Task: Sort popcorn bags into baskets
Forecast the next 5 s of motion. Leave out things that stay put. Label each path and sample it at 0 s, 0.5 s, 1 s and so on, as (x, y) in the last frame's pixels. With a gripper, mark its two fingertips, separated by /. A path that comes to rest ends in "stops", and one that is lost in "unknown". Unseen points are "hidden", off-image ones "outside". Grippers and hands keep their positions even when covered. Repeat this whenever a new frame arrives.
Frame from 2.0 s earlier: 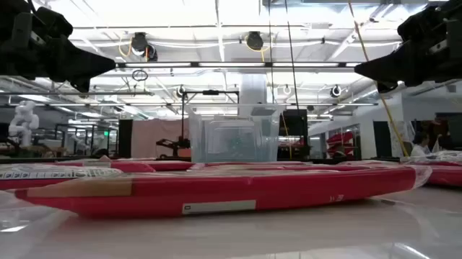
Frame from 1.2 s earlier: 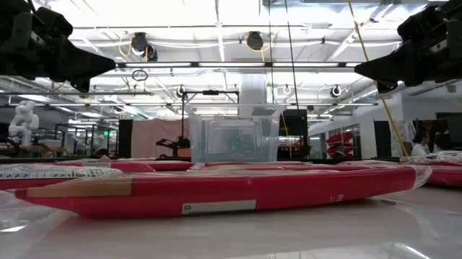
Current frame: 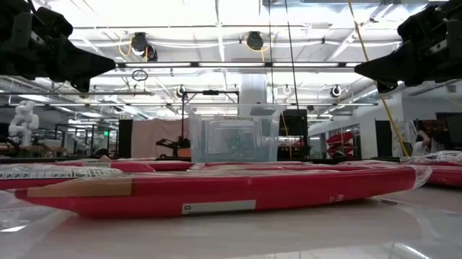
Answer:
robot's left gripper: (116, 66)/(115, 65) (116, 66)/(115, 65) (116, 66)/(115, 65) (116, 66)/(115, 65) (116, 66)/(115, 65) (116, 66)/(115, 65) (116, 66)/(114, 64) (116, 66)/(115, 65) (116, 66)/(115, 65) (117, 51)/(115, 49) outside
robot's right gripper: (357, 82)/(357, 82) (357, 82)/(357, 82) (357, 82)/(357, 82) (357, 82)/(357, 82) (357, 81)/(357, 81) (353, 48)/(353, 48) outside (322, 1)/(322, 1) (324, 50)/(324, 51) (327, 105)/(328, 108) (352, 130)/(352, 134)

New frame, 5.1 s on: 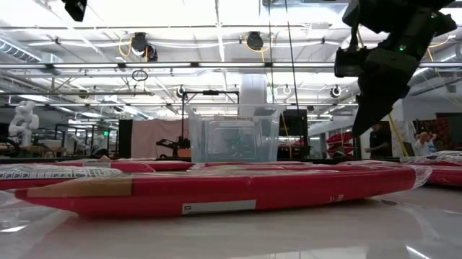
red popcorn bag: (370, 166) (370, 166) (370, 166) (366, 163) (363, 160) (352, 152) (337, 139) (331, 135) (331, 135) (327, 137) (322, 139)
robot's left gripper: outside (129, 52)/(128, 50) (157, 59)/(156, 57) (177, 73)/(176, 72) (180, 67)/(179, 66) (180, 68)/(178, 67) (212, 54)/(212, 53) (280, 98)/(288, 101) (308, 104)/(312, 106) (301, 109)/(301, 109) (299, 111)/(299, 111)
robot's right gripper: (355, 130)/(354, 134) (381, 136)/(378, 139) (350, 122)/(348, 128) (368, 161)/(356, 159) (348, 168)/(346, 167) (322, 131)/(322, 131) (306, 110)/(306, 110) (303, 96)/(303, 96) (306, 65)/(306, 65) (333, 94)/(332, 96) (353, 125)/(345, 119)

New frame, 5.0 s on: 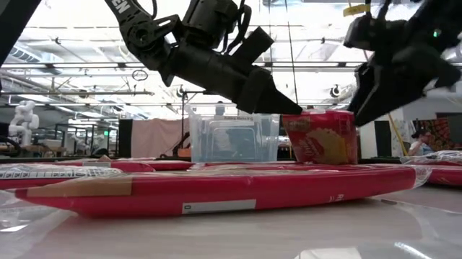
red popcorn bag: (322, 139) (314, 129) (305, 102) (284, 33) (258, 4) (250, 0) (245, 2) (243, 8) (243, 15) (247, 20) (244, 26)
robot's left gripper: (299, 111)/(299, 111) (294, 92)/(294, 92) (260, 65)/(263, 63) (237, 71)/(240, 68) (229, 35)/(233, 30) (211, 9)/(214, 3) (207, 27)/(213, 14) (214, 6)/outside (220, 10)/(219, 1) (227, 18)/(226, 14) (221, 16)/(221, 15)
robot's right gripper: (353, 125)/(345, 119) (310, 123)/(311, 116) (303, 83)/(303, 83) (289, 14)/(290, 15) outside outside outside outside (262, 3)/(262, 4) (263, 8)/(263, 9) (262, 17)/(263, 21)

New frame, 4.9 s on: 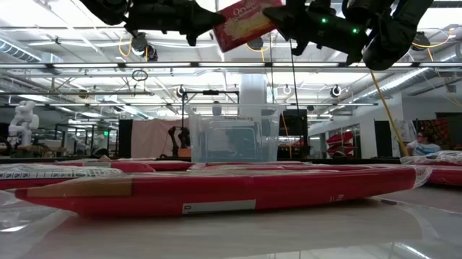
red popcorn bag: (247, 22) (233, 41) (233, 46) (242, 89) (238, 119) (227, 134) (229, 146) (231, 157) stops
robot's left gripper: (224, 21)/(224, 19) (210, 39)/(210, 39) (212, 35)/(212, 35) (225, 82)/(225, 81) (223, 106)/(224, 105) (224, 111)/(226, 110) (222, 111)/(225, 110) (212, 81)/(213, 79) (197, 86)/(196, 84) (198, 75)/(197, 73) (200, 68)/(200, 66)
robot's right gripper: (263, 12)/(264, 15) (247, 50)/(252, 59) (250, 67)/(255, 75) (270, 74)/(274, 80) (277, 77)/(281, 83) (277, 77)/(281, 83) (277, 77)/(280, 82) (284, 91)/(287, 95) (307, 114)/(308, 120) (387, 94)/(382, 109) outside

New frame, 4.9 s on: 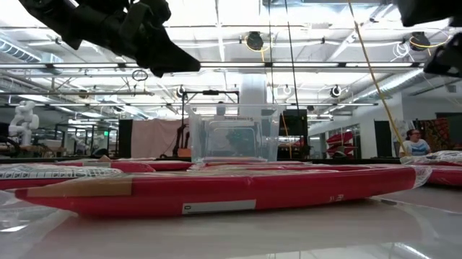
red popcorn bag: (449, 164) (447, 167) (445, 168) (400, 145) (355, 121) (350, 131) (354, 149) (356, 157) (355, 160) (352, 155) (360, 156)
robot's left gripper: (200, 68)/(200, 66) (200, 70)/(200, 68) (200, 70)/(200, 68) (220, 55)/(219, 53) (263, 49)/(261, 52) (291, 79)/(286, 87) (287, 96)/(287, 96) (274, 118)/(270, 122) (273, 120)/(269, 124) (273, 149)/(265, 157) (282, 153)/(275, 163)
robot's right gripper: outside outside outside (395, 110)/(395, 110) (322, 63)/(322, 63) (309, 62)/(309, 62) (305, 72)/(305, 72) (332, 136)/(326, 139) (325, 166)/(323, 166) (318, 136)/(318, 136) (315, 134)/(315, 134)

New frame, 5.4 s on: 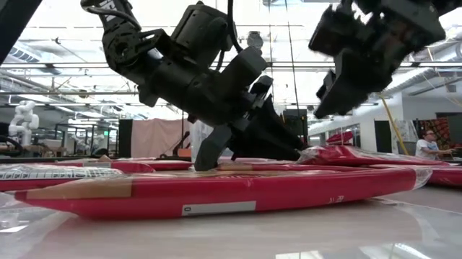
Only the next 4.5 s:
red popcorn bag: (367, 158) (369, 158) (371, 159) (371, 160) (322, 132) (307, 121) (304, 116) (302, 113) (305, 115) (307, 116)
robot's left gripper: (298, 150)/(293, 161) (298, 152)/(290, 164) (296, 157)/(283, 171) (299, 169)/(298, 169) (278, 107)/(278, 107) (266, 91)/(266, 91) (266, 90)/(266, 90) (261, 91)/(262, 89) (272, 84)/(276, 77) (280, 82)/(280, 81)
robot's right gripper: (315, 114)/(315, 114) (334, 83)/(334, 83) (353, 97)/(353, 97) (346, 96)/(346, 96) (342, 76)/(342, 77) (317, 91)/(320, 91) (301, 116)/(304, 114) (301, 110)/(301, 110) (312, 119)/(312, 119) (306, 114)/(306, 115)

